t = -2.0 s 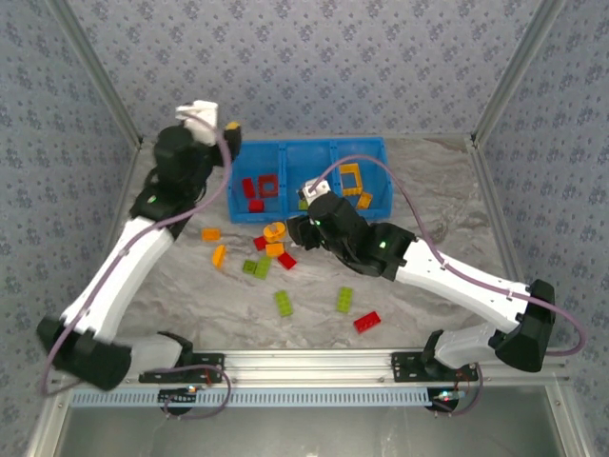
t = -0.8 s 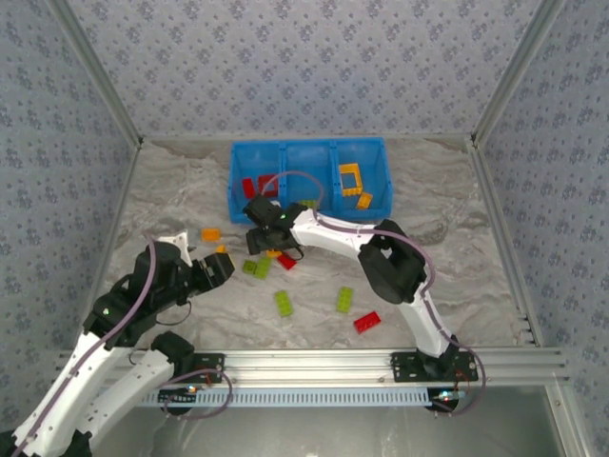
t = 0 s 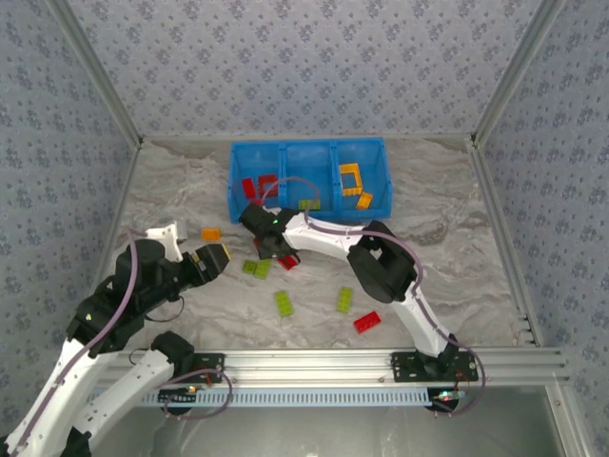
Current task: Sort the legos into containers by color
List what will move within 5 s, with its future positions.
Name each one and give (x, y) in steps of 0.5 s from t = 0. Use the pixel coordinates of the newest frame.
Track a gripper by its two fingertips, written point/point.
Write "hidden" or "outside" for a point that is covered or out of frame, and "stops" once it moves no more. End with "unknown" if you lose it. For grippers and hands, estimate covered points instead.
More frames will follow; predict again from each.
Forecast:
robot's left gripper: (211, 257)/(228, 250) (239, 236)/(258, 232) (304, 200)/(327, 202) (308, 195)/(332, 197) (304, 198)/(327, 201) (277, 209)/(299, 208) (254, 238)/(275, 236) (260, 231)/(283, 235) (257, 227)/(279, 233) (254, 235)/(276, 241) (253, 243)/(271, 249)
robot's right gripper: (269, 249)/(284, 247) (304, 211)/(322, 210) (357, 186)/(373, 187) (356, 173)/(372, 174) (357, 175)/(377, 176) (356, 157)/(375, 159) (333, 201)/(354, 196) (322, 254)/(343, 243) stops

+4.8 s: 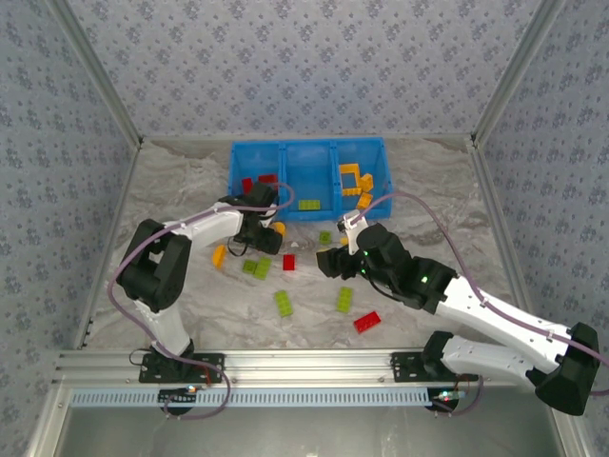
robot's left gripper: (251, 240)/(273, 247) (257, 245)/(268, 249) (253, 236)/(262, 239) (244, 178)/(254, 179) (255, 193)/(264, 191) (258, 197)/(270, 193) (252, 198)/(268, 192) (260, 216)/(285, 218) (258, 248)/(283, 253) (254, 247)/(279, 251) (247, 226)/(274, 229)
robot's right gripper: (320, 252)/(341, 242) (321, 251)/(342, 241) (321, 251)/(341, 241) (304, 232)/(326, 224) (305, 229)/(327, 222) (310, 235)/(332, 229) (328, 245)/(353, 243) (320, 244)/(346, 244) (315, 234)/(333, 235) (319, 236)/(328, 236) (305, 182)/(315, 182)

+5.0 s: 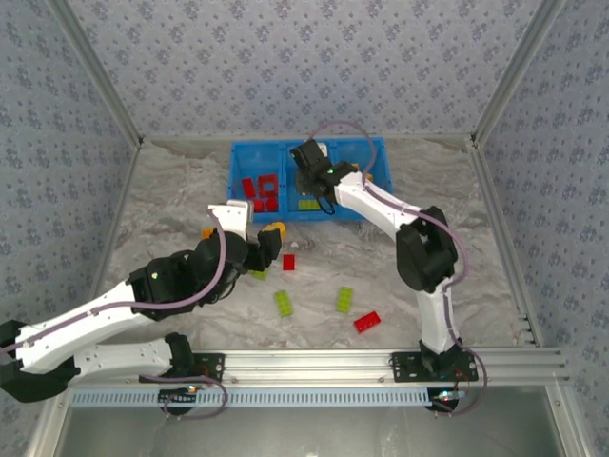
robot's left gripper: (247, 225)/(274, 229) (250, 225)/(277, 229) (247, 229)/(274, 233) (246, 230)/(273, 233) (266, 251)/(288, 250) (274, 266)/(295, 265) (286, 261)/(295, 261) (263, 200)/(272, 199) (251, 167)/(260, 165) (250, 167)/(258, 165) (248, 169)/(263, 166)
robot's right gripper: (305, 181)/(315, 181) (304, 187)/(313, 186) (303, 188)/(317, 187) (304, 150)/(318, 150) (324, 239)/(341, 232) (333, 279)/(352, 268) (331, 280)/(350, 269) (307, 265)/(326, 253) (289, 226)/(310, 218) stops

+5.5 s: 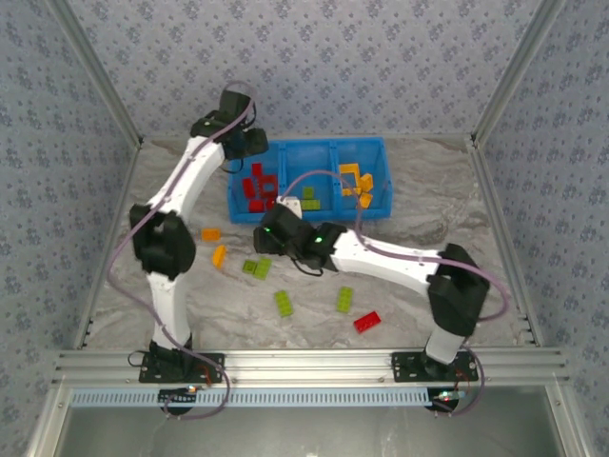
robot's left gripper: (242, 151)/(261, 146) (221, 206)/(243, 202) (214, 236)/(234, 233) (217, 239)/(237, 236) (221, 240)/(241, 237) (226, 241)/(245, 239) (240, 239)/(260, 239) (276, 238)/(297, 241) (279, 238)/(299, 240) (262, 257)/(284, 256) (229, 270)/(251, 266)
robot's right gripper: (263, 235)/(290, 234) (257, 236)/(287, 243) (260, 232)/(287, 239) (266, 233)/(286, 237) (271, 241)/(294, 241) (272, 233)/(288, 233) (289, 234)/(304, 233) (359, 195)/(374, 198) (353, 190)/(366, 192) (349, 195)/(367, 199) (355, 173)/(377, 176)

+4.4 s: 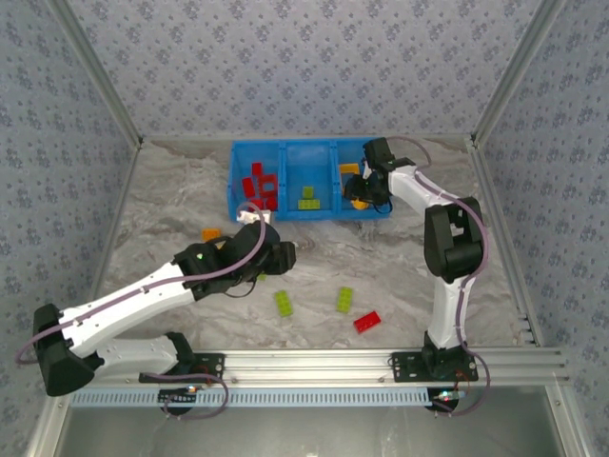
robot's left gripper: (268, 252)/(289, 251) (234, 268)/(257, 264) (234, 271)/(255, 269) (240, 269)/(255, 268) (243, 266)/(255, 266) (250, 245)/(259, 245) (305, 191)/(314, 191) (312, 179)/(320, 178) (315, 188)/(325, 187) (313, 187)/(326, 186) (300, 164)/(317, 163)
robot's right gripper: (350, 196)/(366, 199) (354, 174)/(375, 178) (331, 248)/(352, 242) (330, 265)/(350, 256) (328, 265)/(348, 257) (332, 263)/(352, 256) (346, 242)/(368, 239) (349, 239)/(372, 237) (348, 241)/(371, 239) (346, 243)/(369, 240) (339, 259)/(363, 259)

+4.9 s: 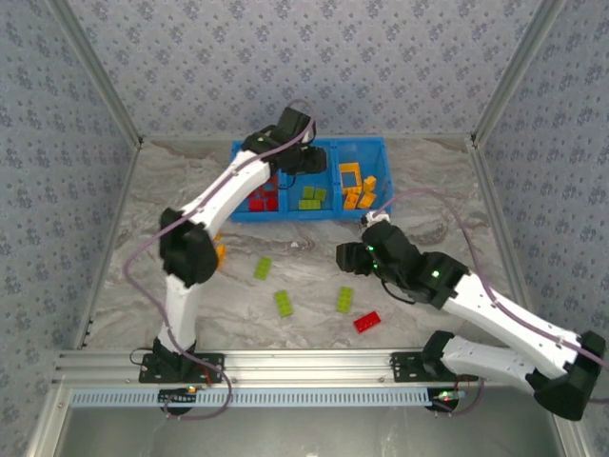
long green brick: (344, 299) (346, 299) (348, 300) (322, 239) (304, 182) (299, 179) stops
robot's left gripper: (306, 166)/(321, 164) (265, 225)/(285, 227) (257, 244)/(277, 247) (243, 240)/(262, 242) (249, 221)/(270, 224) (255, 219)/(277, 223) (254, 221)/(276, 224) (273, 235)/(293, 241) (321, 282)/(337, 296) (357, 305)/(372, 324) (364, 313)/(370, 321)
robot's right gripper: (341, 250)/(364, 249) (338, 287)/(363, 290) (342, 297)/(355, 299) (311, 217)/(321, 218) (298, 169)/(307, 169) (294, 175)/(305, 176) (293, 166)/(306, 167) (313, 152)/(328, 153) (375, 221)/(391, 218) (393, 260)/(409, 257) (392, 259)/(408, 256)

